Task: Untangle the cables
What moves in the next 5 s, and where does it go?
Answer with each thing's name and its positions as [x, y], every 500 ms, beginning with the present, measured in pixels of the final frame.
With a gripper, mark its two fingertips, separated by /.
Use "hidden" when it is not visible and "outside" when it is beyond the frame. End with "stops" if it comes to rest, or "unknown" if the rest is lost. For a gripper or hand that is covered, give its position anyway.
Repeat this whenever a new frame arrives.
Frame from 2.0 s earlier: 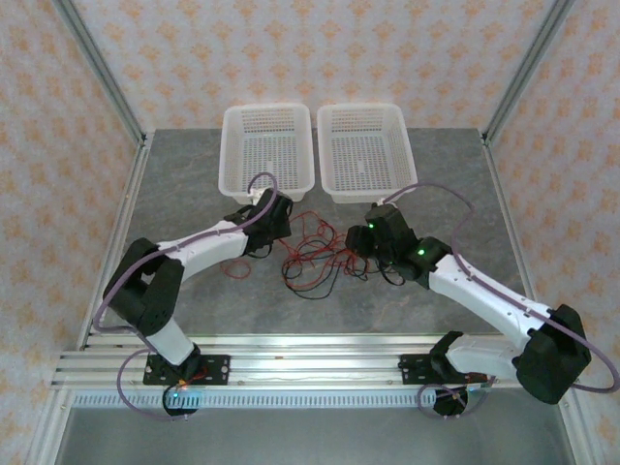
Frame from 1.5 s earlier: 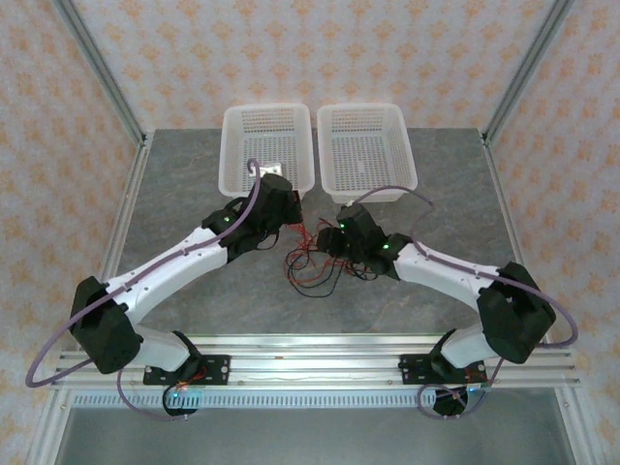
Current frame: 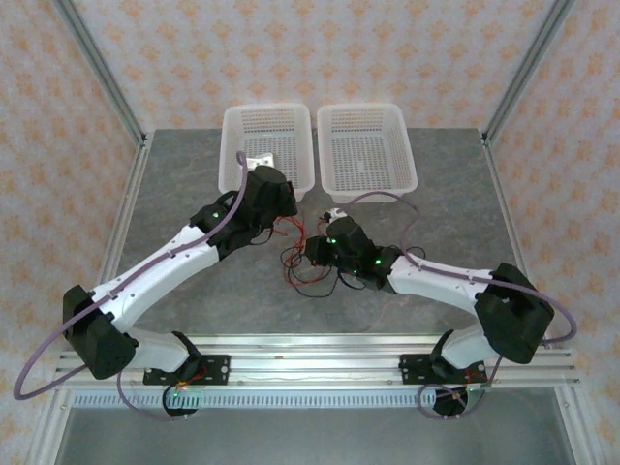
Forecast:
red cable: [284, 229] [280, 215] [277, 202] [276, 199] [273, 176] [271, 158] [272, 162] [272, 167] stops
black cable: [383, 260] [385, 258] [386, 257] [378, 258] [368, 259] [360, 260] [356, 260] [353, 260] stops
robot's left gripper: [286, 189]/[286, 189] [282, 175]/[282, 175] [278, 162]/[278, 162] [288, 175]/[288, 175] [278, 145]/[278, 145] [266, 105]/[266, 105] [272, 123]/[272, 123] [273, 152]/[292, 151] [258, 136]/[280, 135] [254, 189]/[276, 188] [250, 214]/[270, 212]
robot's right gripper: [308, 244]/[311, 244] [319, 250]/[319, 250] [329, 243]/[331, 243] [318, 196]/[327, 203] [309, 243]/[318, 248] [338, 232]/[349, 236] [359, 246]/[371, 250] [363, 249]/[376, 254] [369, 257]/[385, 263] [357, 253]/[369, 256] [357, 260]/[367, 262]

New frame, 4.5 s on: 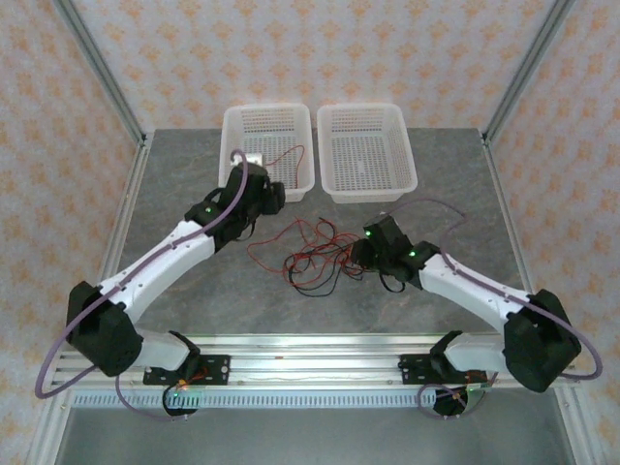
red cable: [306, 246] [306, 246] [306, 246] [314, 214] [321, 183] [328, 151] [300, 132] [278, 152] [272, 170] stops
black cable: [353, 260] [351, 260] [351, 260] [354, 249] [357, 238] [360, 227] stops
robot's left gripper: [255, 188]/[276, 187] [250, 214]/[270, 211] [251, 219]/[271, 216] [274, 227]/[292, 226] [333, 232]/[351, 241] [312, 230]/[331, 237] [259, 223]/[293, 230] [254, 232]/[288, 238] [251, 237]/[285, 241] [261, 250]/[287, 249] [277, 265]/[299, 265]
robot's right gripper: [357, 252]/[370, 256] [357, 260]/[367, 262] [358, 260]/[358, 260] [356, 201]/[356, 201] [355, 169]/[355, 169] [355, 122]/[355, 122] [318, 103]/[318, 103] [287, 128]/[287, 128] [282, 156]/[295, 154] [300, 143]/[315, 142] [341, 181]/[357, 181]

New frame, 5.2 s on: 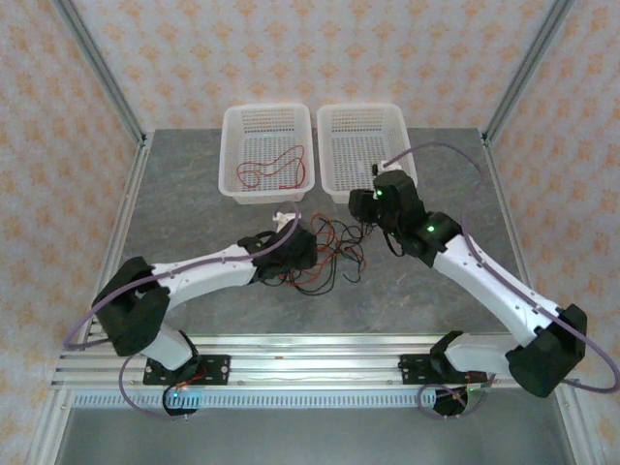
red cable: [306, 247] [306, 249] [306, 248] [307, 246] [309, 242] [318, 229] [321, 211] [319, 206] [319, 204] [312, 202] [274, 183]
black cable: [360, 227] [360, 227] [360, 227] [360, 227] [358, 230] [353, 235] [349, 239] [351, 243] [349, 244] [348, 243] [350, 251]
robot's left gripper: [288, 251]/[310, 251] [331, 236]/[352, 236] [341, 225]/[344, 225] [342, 215]/[342, 215] [347, 198]/[347, 198] [359, 187]/[359, 187] [362, 163]/[362, 163] [354, 155]/[354, 155] [351, 154]/[351, 154] [344, 151]/[344, 151] [293, 101]/[293, 101]
robot's right gripper: [356, 195]/[371, 195] [374, 196]/[389, 197] [379, 205]/[394, 208] [373, 219]/[386, 221] [361, 233]/[373, 237] [338, 228]/[347, 231] [337, 242]/[340, 243] [347, 251]/[355, 253] [346, 231]/[362, 227] [348, 227]/[348, 227] [359, 261]/[361, 261]

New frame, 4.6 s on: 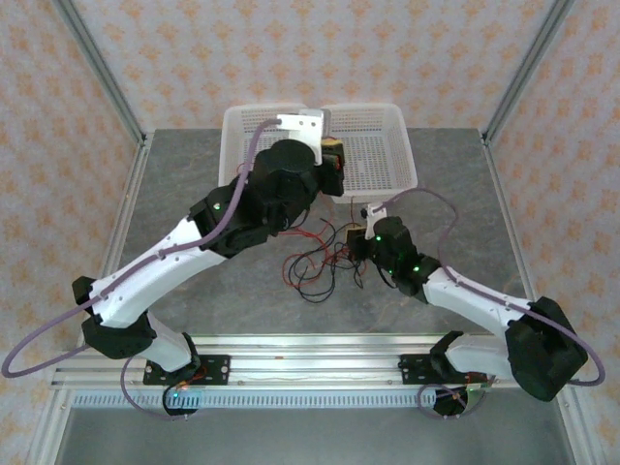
red cable: [310, 201] [265, 178] [248, 162] [258, 160] [259, 167] [262, 170] stops
robot's left gripper: [336, 143]/[336, 143] [281, 95]/[281, 95] [266, 88]/[266, 88] [269, 82]/[269, 82] [279, 141]/[279, 141] [272, 158]/[292, 155] [265, 124]/[302, 122] [254, 139]/[291, 137] [252, 150]/[287, 147] [255, 170]/[281, 167] [264, 191]/[285, 193]
robot's right gripper: [350, 231]/[350, 231] [357, 262]/[365, 262] [359, 244]/[376, 247] [371, 244]/[387, 249] [374, 247]/[390, 252] [365, 257]/[379, 261] [357, 257]/[370, 259] [358, 239]/[365, 241] [359, 237]/[361, 237] [358, 219]/[358, 219] [339, 203]/[339, 203]

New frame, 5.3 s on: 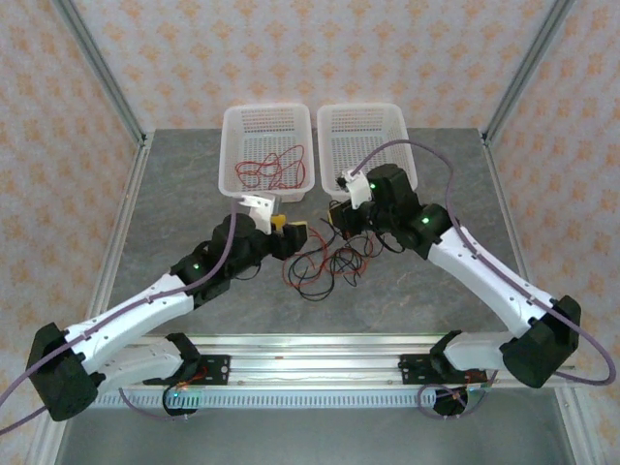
black cable: [348, 234] [342, 235] [361, 196] [379, 157] [398, 118] [390, 114] [370, 149] [368, 158] stops
robot's left gripper: [285, 217]/[305, 223] [303, 222]/[321, 230] [325, 217]/[325, 218] [307, 227]/[327, 232] [279, 219]/[305, 223] [272, 224]/[297, 228] [274, 225]/[299, 228] [280, 218]/[305, 221] [285, 220]/[310, 223] [288, 233]/[310, 232] [291, 233]/[310, 231]
robot's right gripper: [331, 212]/[331, 212] [325, 221]/[325, 221] [335, 212]/[335, 212] [393, 149]/[393, 149] [404, 82]/[404, 82] [393, 69]/[393, 69] [368, 117]/[368, 117] [354, 160]/[356, 160] [350, 162]/[363, 162] [364, 152]/[381, 154] [374, 189]/[390, 191]

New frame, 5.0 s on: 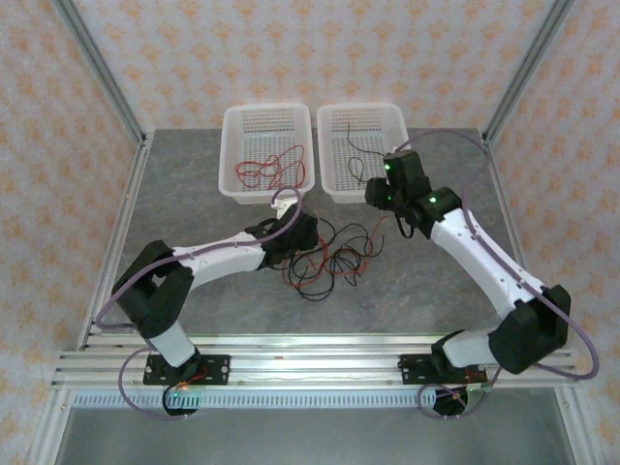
red cable: [327, 252] [329, 252] [332, 248] [335, 239] [333, 226] [331, 209] [310, 191] [288, 172] [262, 143] [264, 154] [265, 163]
robot's left gripper: [291, 234]/[310, 231] [304, 225]/[310, 224] [311, 208]/[311, 208] [321, 201]/[322, 201] [325, 188]/[326, 188] [324, 159]/[324, 159] [306, 125]/[306, 125] [282, 91]/[282, 91] [250, 44]/[250, 44] [248, 49]/[248, 49] [273, 118]/[273, 118]
robot's right gripper: [374, 189]/[390, 190] [382, 203]/[398, 206] [373, 215]/[386, 219] [348, 224]/[357, 228] [336, 243]/[344, 247] [337, 251]/[343, 253] [346, 255]/[351, 257] [350, 258]/[355, 260] [354, 249]/[360, 251] stops

